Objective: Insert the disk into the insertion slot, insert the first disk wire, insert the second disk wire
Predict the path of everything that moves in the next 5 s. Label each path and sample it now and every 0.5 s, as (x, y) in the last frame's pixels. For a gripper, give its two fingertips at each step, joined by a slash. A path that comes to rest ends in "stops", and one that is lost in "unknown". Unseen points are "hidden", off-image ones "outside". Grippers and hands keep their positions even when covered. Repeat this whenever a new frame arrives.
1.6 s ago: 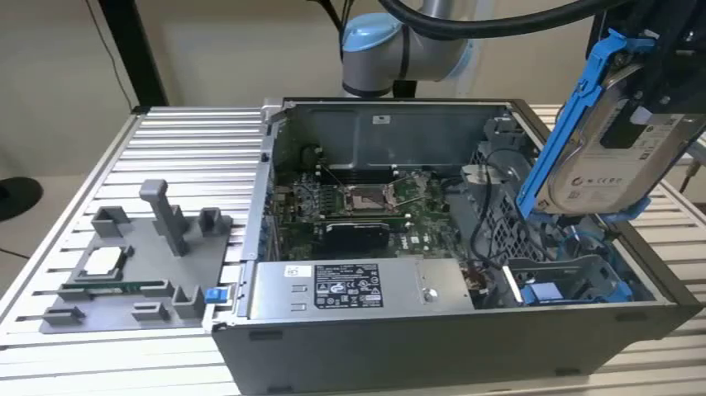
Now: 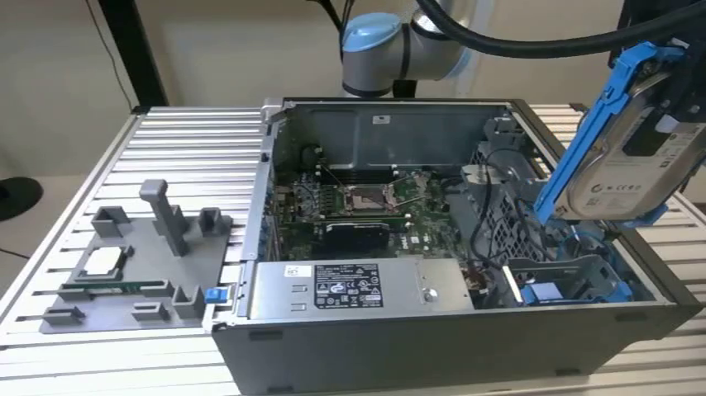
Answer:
hard disk in blue caddy: (643, 144) (644, 151) (645, 157) (641, 165) (635, 172) (633, 175) (632, 176) (628, 180) (625, 184) (621, 188) (618, 191)
gripper: (622, 143)/(622, 143) (624, 148)/(624, 148) (625, 155)/(625, 155) (621, 162)/(621, 162) (616, 169)/(616, 169) (613, 172)/(613, 172) (612, 173)/(612, 173) (611, 175)/(611, 175) (608, 178)/(608, 178) (603, 183)/(603, 183) (599, 187)/(599, 187)

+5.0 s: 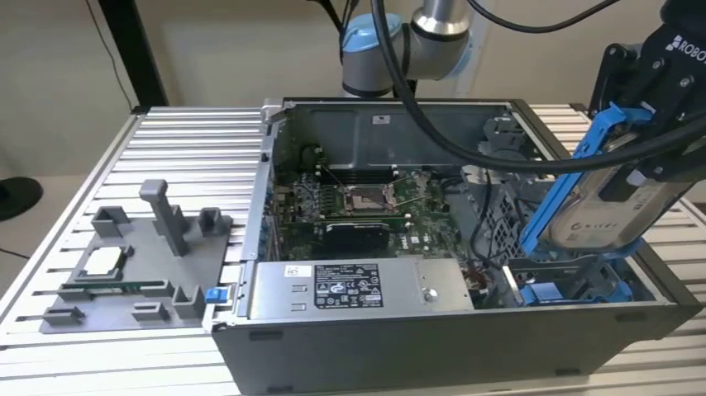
hard disk in blue caddy: (618, 191) (616, 194) (616, 194) (615, 194) (613, 197) (609, 202) (606, 207) (604, 211) (602, 214) (600, 218) (598, 222)
gripper: (599, 187)/(599, 187) (597, 189)/(597, 189) (597, 189)/(597, 189) (596, 190)/(596, 190) (595, 193)/(595, 193) (592, 198)/(592, 198) (589, 202)/(589, 202) (587, 207)/(587, 207) (586, 211)/(586, 211) (584, 216)/(584, 216) (582, 220)/(582, 220)

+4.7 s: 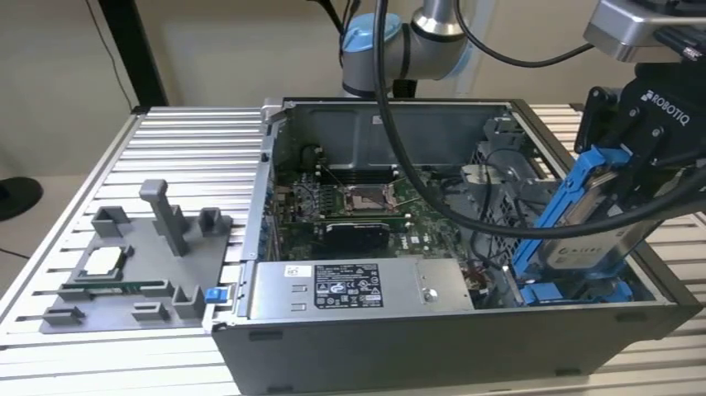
hard disk in blue caddy: (599, 220) (597, 224) (594, 228) (591, 233) (588, 239) (585, 244) (580, 250) (576, 255) (573, 258) stops
gripper: (583, 218)/(583, 218) (581, 221)/(581, 221) (579, 225)/(579, 225) (576, 230)/(576, 230) (572, 234)/(572, 234) (568, 240)/(568, 240) (564, 246)/(564, 246) (560, 251)/(560, 251) (557, 256)/(557, 256) stops

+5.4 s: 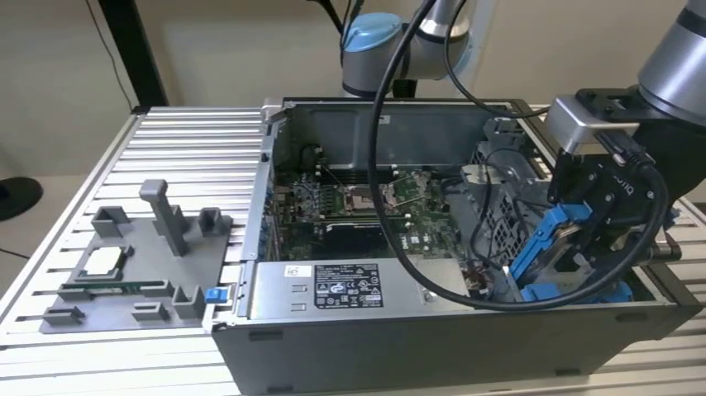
hard disk in blue caddy: (570, 262) (553, 287) (539, 306) stops
gripper: (556, 257)/(556, 257) (543, 218)/(584, 287) (543, 218)/(584, 287) (543, 218)/(584, 287) (547, 211)/(590, 280) (557, 196)/(604, 265) (563, 185)/(613, 254) (563, 182)/(613, 250) stops

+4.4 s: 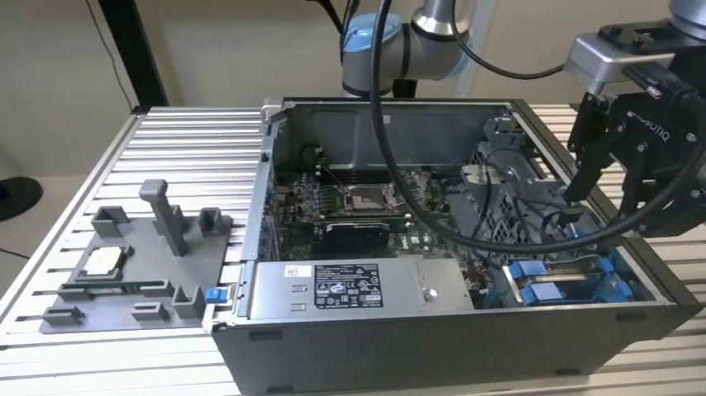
gripper: (568, 182)/(619, 249) (568, 182)/(619, 249) (565, 179)/(613, 244) (559, 180)/(604, 244) (555, 174)/(597, 238) (555, 172)/(595, 237) (556, 174)/(596, 240) (555, 175)/(595, 241) (554, 177)/(593, 243) (566, 216)/(566, 216) (573, 229)/(573, 229)

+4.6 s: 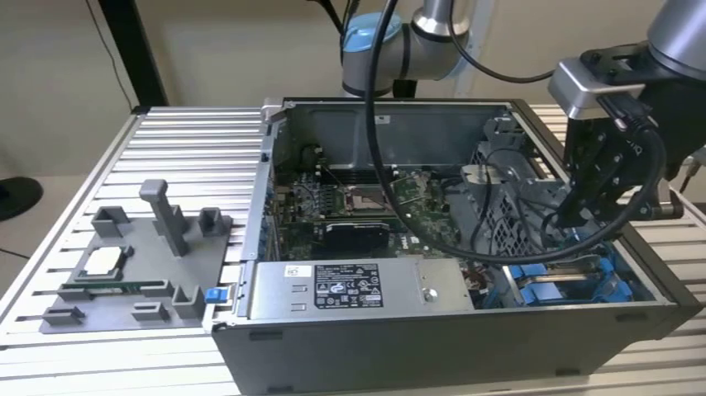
gripper: (566, 217)/(566, 217) (575, 232)/(575, 232) (576, 244)/(576, 244) (578, 248)/(578, 248) (579, 248)/(579, 248) (579, 248)/(579, 248) (581, 248)/(581, 248) (589, 247)/(589, 247) (593, 248)/(593, 248) (590, 248)/(590, 248) (587, 249)/(587, 249)

